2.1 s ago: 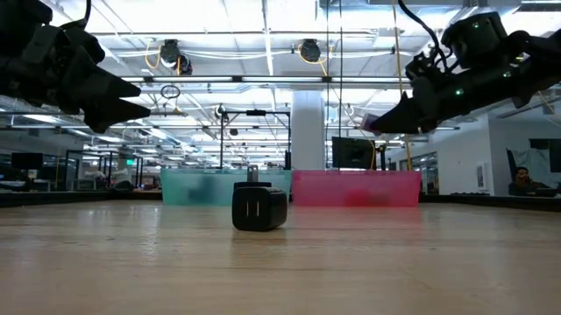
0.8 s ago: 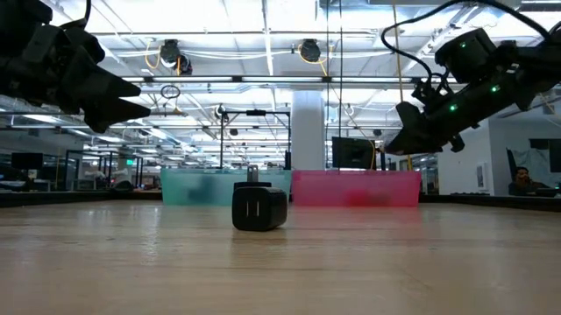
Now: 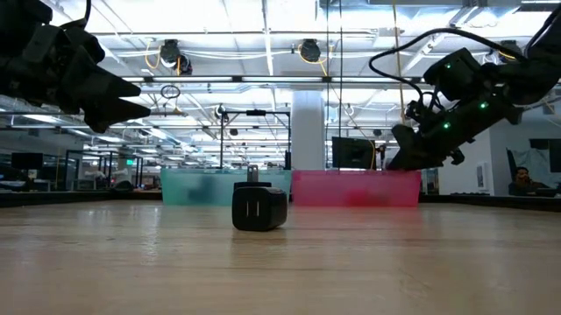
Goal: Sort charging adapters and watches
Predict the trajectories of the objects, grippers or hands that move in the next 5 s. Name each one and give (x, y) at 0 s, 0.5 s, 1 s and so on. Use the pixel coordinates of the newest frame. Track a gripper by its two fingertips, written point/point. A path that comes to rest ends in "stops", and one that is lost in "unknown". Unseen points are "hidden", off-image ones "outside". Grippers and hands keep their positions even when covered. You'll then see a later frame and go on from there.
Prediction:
small pale pink adapter: (387, 177) (387, 179) (387, 179) (387, 179) (387, 179) (387, 179) (385, 188) (383, 196) stops
robot's right gripper: (393, 167)/(401, 168) (395, 169)/(403, 170) (396, 171)/(404, 171) (396, 171)/(404, 172) (396, 171)/(404, 172) (395, 171)/(405, 172) (395, 171)/(405, 172) (386, 162)/(395, 163) (375, 151)/(383, 153) (368, 145)/(373, 149) (365, 139)/(368, 144)

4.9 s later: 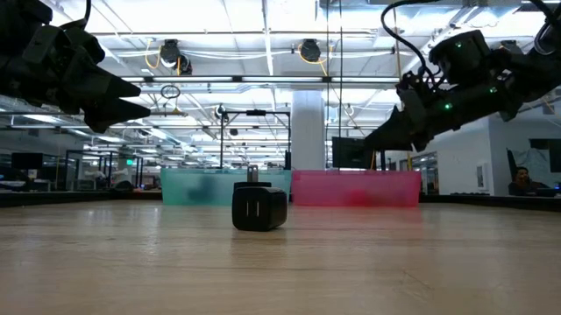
black charger with white label: (259, 209) (259, 209) (259, 209) (259, 209) (259, 209) (259, 209) (259, 209) (259, 209) (259, 209) (249, 209) (221, 209)
robot's right gripper: (366, 142)/(369, 146) (364, 137)/(365, 140) (365, 120)/(362, 126) (377, 111)/(366, 116) (343, 118)/(330, 129) (284, 140)/(269, 150) (272, 171)/(258, 174) (272, 173)/(258, 176) (263, 160)/(249, 164) (262, 172)/(252, 172) (242, 195)/(235, 191)

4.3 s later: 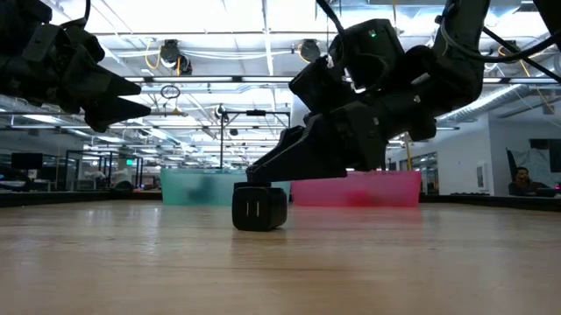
black charger with white label: (259, 209) (232, 209) (205, 208) (183, 208) stops
robot's right gripper: (260, 172)/(252, 171) (256, 186)/(247, 183) (253, 218)/(245, 210) (254, 219)/(246, 210) (253, 218)/(246, 211) (254, 217)/(247, 212) (254, 217)/(247, 212) (253, 214)/(244, 209) (261, 210)/(247, 210) (258, 201)/(243, 202) (269, 201)/(252, 201)

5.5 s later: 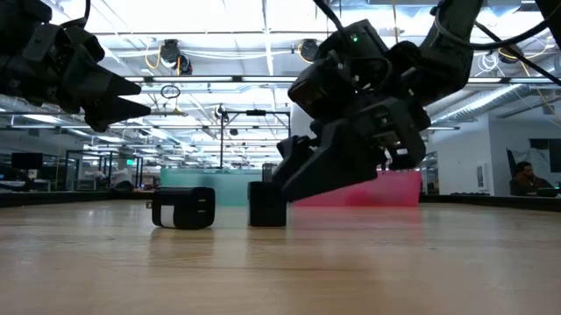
robot's right gripper: (285, 187)/(267, 190) (284, 185)/(267, 189) (275, 184)/(261, 183) (272, 182)/(259, 182) stops

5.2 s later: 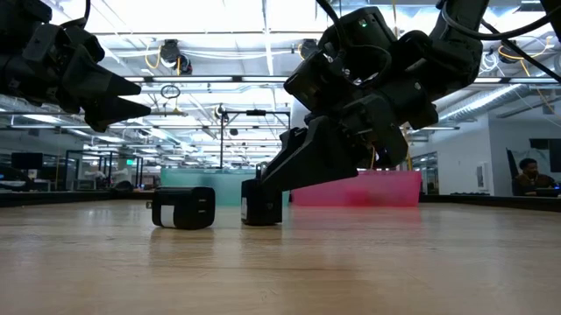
black charger with white label: (262, 200) (261, 202) (261, 202) (261, 202) (261, 202) (261, 202) (273, 191) (293, 172) (313, 153) (332, 146) (349, 152)
robot's right gripper: (268, 183)/(259, 183) (271, 187)/(261, 187) (270, 187)/(262, 186) (270, 187)/(262, 186) (271, 187)/(262, 186) (271, 188)/(262, 186) (273, 178)/(264, 177) (295, 141)/(288, 147) (315, 142)/(311, 147) (334, 137)/(336, 139) (343, 132)/(348, 134)

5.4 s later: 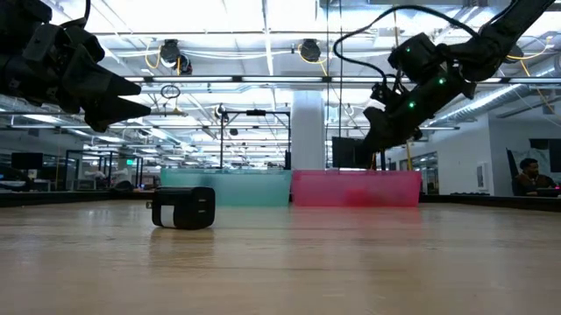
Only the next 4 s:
black charger with white label: (364, 157) (380, 176) (383, 181) (383, 191) (383, 197) stops
robot's left gripper: (150, 111)/(140, 91) (150, 111)/(140, 91) (150, 111)/(140, 91) (150, 111)/(140, 91) (150, 111)/(140, 91) (150, 111)/(140, 91) (150, 111)/(140, 91) (150, 108)/(140, 90) (154, 48)/(140, 14)
robot's right gripper: (363, 150)/(369, 150) (382, 171)/(389, 172) (381, 171)/(389, 172) (371, 162)/(382, 164) (349, 117)/(350, 130) (356, 83)/(347, 102) (367, 68)/(352, 90) (370, 45)/(351, 69) (370, 46)/(351, 69)

